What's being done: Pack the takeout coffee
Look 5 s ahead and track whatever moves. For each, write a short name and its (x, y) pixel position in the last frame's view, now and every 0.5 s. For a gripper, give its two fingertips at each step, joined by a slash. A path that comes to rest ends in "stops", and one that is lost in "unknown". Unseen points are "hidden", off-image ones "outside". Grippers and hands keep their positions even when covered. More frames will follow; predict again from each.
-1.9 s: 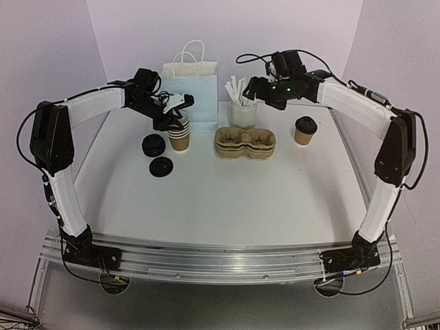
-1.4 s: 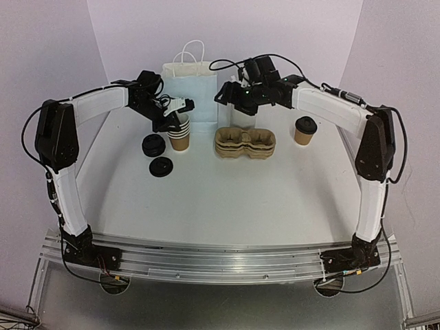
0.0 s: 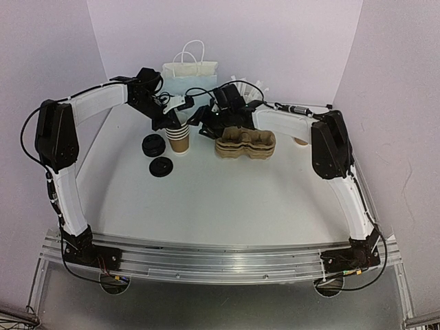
brown paper cup: (178, 126) (177, 125) (177, 116) (178, 132) (178, 148) (189, 167) (194, 175) stops
left gripper: (181, 128)/(180, 124) (180, 126)/(179, 122) (181, 116)/(180, 113) (179, 132)/(178, 128) (177, 148)/(177, 144) (187, 169)/(187, 165) (192, 180)/(193, 174) (178, 166)/(181, 160) (166, 157)/(170, 151) (164, 169)/(171, 161) (168, 173)/(174, 166)
right gripper: (186, 124)/(199, 133) (186, 124)/(197, 133) (186, 125)/(197, 133) (195, 111)/(207, 119) (204, 97)/(217, 104) (216, 101)/(229, 109) (219, 106)/(232, 113) (220, 103)/(232, 110) (220, 102)/(232, 109) (222, 108)/(234, 115) (226, 114)/(237, 120)

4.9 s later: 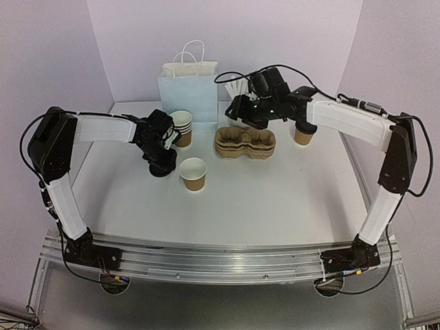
black plastic lid: (161, 166) (161, 168) (160, 169) (166, 167) (182, 163) (192, 168) stops
left gripper: (168, 173)/(175, 166) (167, 173)/(173, 167) (164, 171)/(169, 167) (167, 168)/(170, 164) (180, 163)/(182, 160) (190, 167)/(192, 164) (191, 167)/(193, 163) (191, 165)/(193, 162) (191, 165)/(193, 161) (192, 168)/(194, 162) (193, 172)/(195, 162)
right gripper: (225, 114)/(236, 120) (228, 114)/(239, 120) (229, 114)/(240, 121) (225, 116)/(237, 122) (213, 123)/(227, 129) (215, 133)/(229, 139) (214, 131)/(229, 138) (214, 131)/(229, 138) (214, 131)/(229, 138) (214, 132)/(228, 138) (210, 132)/(224, 139)

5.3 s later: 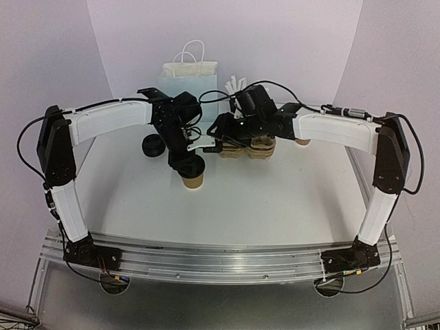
brown paper cup: (192, 173) (192, 173) (192, 173) (192, 173) (191, 173) (189, 173) (189, 173) (188, 173) (187, 171) (187, 173) (179, 174)
black plastic lid: (191, 166) (191, 166) (191, 166) (191, 166) (190, 166) (189, 166) (188, 166) (188, 166) (187, 164) (188, 165) (178, 167)
left gripper: (192, 173)/(195, 162) (187, 173)/(190, 160) (166, 178)/(172, 163) (177, 175)/(178, 155) (184, 175)/(185, 156) (187, 175)/(188, 157) (188, 175)/(188, 157) (188, 175)/(188, 157) (188, 173)/(189, 155) (185, 172)/(188, 152) (183, 174)/(185, 153)
right gripper: (207, 133)/(221, 140) (205, 130)/(220, 136) (199, 132)/(213, 139) (190, 152)/(204, 157) (192, 155)/(204, 160) (194, 158)/(204, 164) (192, 153)/(202, 161) (191, 152)/(201, 161) (192, 154)/(201, 162) (193, 156)/(202, 164) (187, 157)/(195, 163)

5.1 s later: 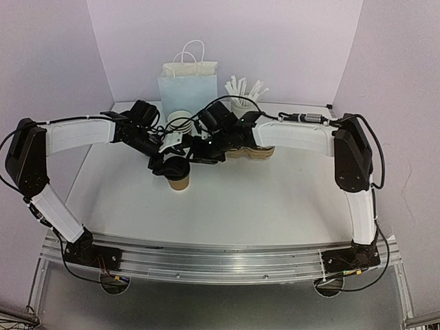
brown paper cup: (177, 174) (175, 177) (173, 175) (173, 175) (173, 175) (177, 177) (187, 185) (188, 195) (183, 199) stops
black plastic lid: (176, 168) (173, 170) (171, 169) (171, 169) (172, 169) (176, 170) (187, 177) (188, 188) (182, 193) stops
left gripper: (182, 174)/(185, 154) (178, 178)/(181, 158) (170, 175)/(173, 157) (170, 175)/(173, 157) (171, 175)/(174, 157) (176, 175)/(179, 158) (187, 182)/(189, 166) (187, 193)/(188, 176) (179, 198)/(180, 177) (159, 203)/(161, 183) (152, 205)/(152, 186)
right gripper: (186, 157)/(193, 162) (184, 162)/(192, 166) (177, 159)/(185, 166) (177, 162)/(185, 167) (178, 161)/(186, 167) (183, 162)/(190, 168) (191, 169)/(199, 174) (188, 174)/(196, 178) (180, 171)/(188, 174) (170, 181)/(178, 186) (167, 188)/(177, 194)

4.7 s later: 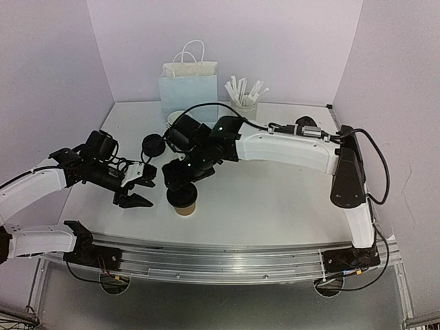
brown paper cup: (183, 199) (183, 199) (184, 198) (185, 197) (185, 197) (186, 197) (195, 194) (212, 180) (233, 149) (309, 92) (345, 112)
black plastic lid: (181, 194) (182, 194) (183, 193) (184, 192) (184, 192) (184, 192) (194, 188) (212, 173) (234, 141) (311, 86) (347, 106)
left gripper: (153, 205)/(155, 185) (151, 206)/(151, 186) (151, 205)/(149, 186) (151, 204)/(149, 184) (154, 205)/(153, 184) (159, 207)/(158, 185) (158, 202)/(157, 179) (159, 199)/(157, 174) (159, 197)/(157, 172) (159, 196)/(157, 171) (160, 190)/(159, 164)
right gripper: (167, 185)/(175, 190) (166, 190)/(178, 196) (169, 196)/(186, 194) (172, 202)/(192, 193) (173, 204)/(193, 193) (174, 202)/(195, 193) (183, 197)/(204, 188) (200, 179)/(224, 172) (222, 141)/(248, 140) (300, 82)/(322, 88) (337, 102)/(357, 108)

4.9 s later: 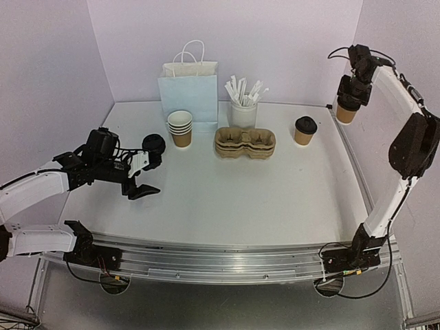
brown paper cup: (347, 109) (334, 132) (330, 133) (331, 122) (332, 110) (333, 108) (333, 128) (330, 133) stops
black plastic lid: (349, 103) (335, 126) (331, 126) (332, 116) (334, 103) (335, 101) (335, 121) (331, 127) stops
left gripper: (160, 190)/(159, 164) (162, 186)/(159, 162) (162, 185)/(159, 161) (162, 156)/(157, 134) (164, 120)/(154, 100) (164, 99)/(152, 81) (162, 108)/(151, 89) (162, 110)/(152, 92) (162, 116)/(154, 96) (163, 111)/(153, 92) (163, 90)/(152, 73)
right gripper: (338, 99)/(359, 105) (327, 121)/(346, 127) (322, 122)/(342, 128) (322, 111)/(343, 118) (324, 98)/(345, 106) (325, 95)/(346, 104) (323, 112)/(346, 123) (321, 117)/(343, 127) (325, 117)/(343, 126) (321, 109)/(338, 118) (279, 100)/(297, 105)

